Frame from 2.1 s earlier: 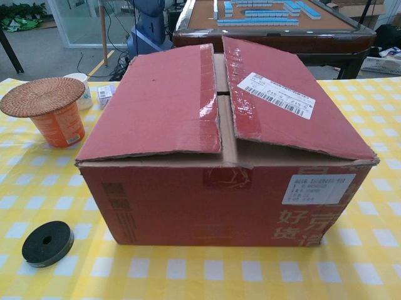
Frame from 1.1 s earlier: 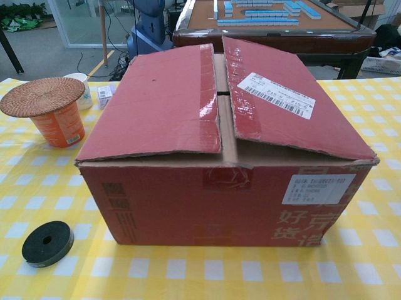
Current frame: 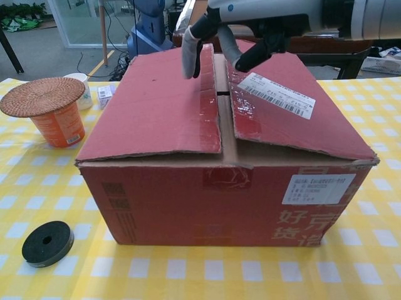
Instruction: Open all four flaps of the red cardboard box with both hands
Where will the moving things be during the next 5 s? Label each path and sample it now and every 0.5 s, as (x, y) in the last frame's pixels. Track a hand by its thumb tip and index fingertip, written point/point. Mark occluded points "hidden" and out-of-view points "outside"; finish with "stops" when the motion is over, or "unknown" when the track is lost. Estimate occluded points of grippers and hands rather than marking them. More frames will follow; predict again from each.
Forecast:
red cardboard box: (224, 148) (224, 148) (225, 147) (227, 143) (229, 140) (231, 141) (227, 148) stops
left robot hand: outside outside outside outside outside outside outside (48, 27)/(80, 22) (147, 43)/(189, 66) (224, 64)/(243, 91) (232, 70)/(235, 100)
right robot hand: (223, 28)/(188, 77) (239, 41)/(207, 87) (256, 28)/(223, 75) (296, 0)/(259, 27) outside outside outside outside outside outside outside

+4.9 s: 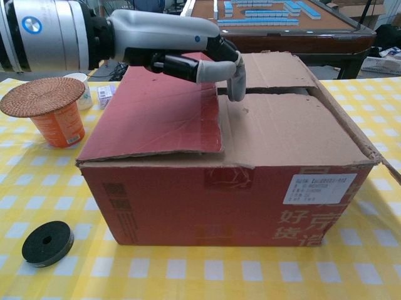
red cardboard box: (227, 148) (227, 148) (211, 148) (202, 142) (197, 140) (202, 149) (202, 149) (202, 149) (202, 149) (202, 146) (202, 135)
left robot hand: (234, 69)/(237, 100) (221, 73)/(223, 99) (185, 25)/(192, 61) outside (13, 0)/(22, 22) (0, 6)/(19, 29) outside outside outside outside outside
right robot hand: outside outside outside outside outside outside (354, 64)/(311, 17) (294, 83)/(256, 25) (284, 84)/(249, 28) (279, 53)/(250, 7) (283, 0)/(263, 0)

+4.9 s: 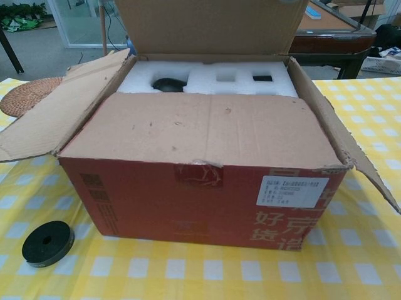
red cardboard box: (202, 135) (202, 135) (202, 140) (202, 149) (202, 149) (202, 149) (202, 149) (202, 146) (202, 132) (202, 126) (202, 125)
right robot hand: (283, 0)/(263, 0) outside outside outside (318, 31)/(284, 71) (303, 54)/(274, 89) (308, 54)/(277, 90) (331, 21)/(288, 64) (355, 2)/(306, 18) outside outside

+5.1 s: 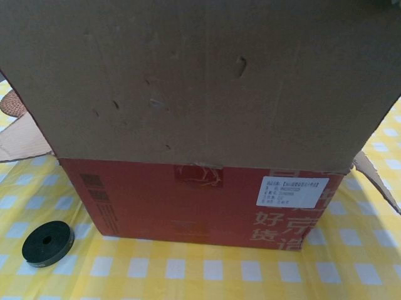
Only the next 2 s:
red cardboard box: (202, 125) (200, 144) (199, 170) stops
right robot hand: outside (326, 0)/(249, 51) (345, 0)/(278, 30) (400, 0)/(357, 14) outside

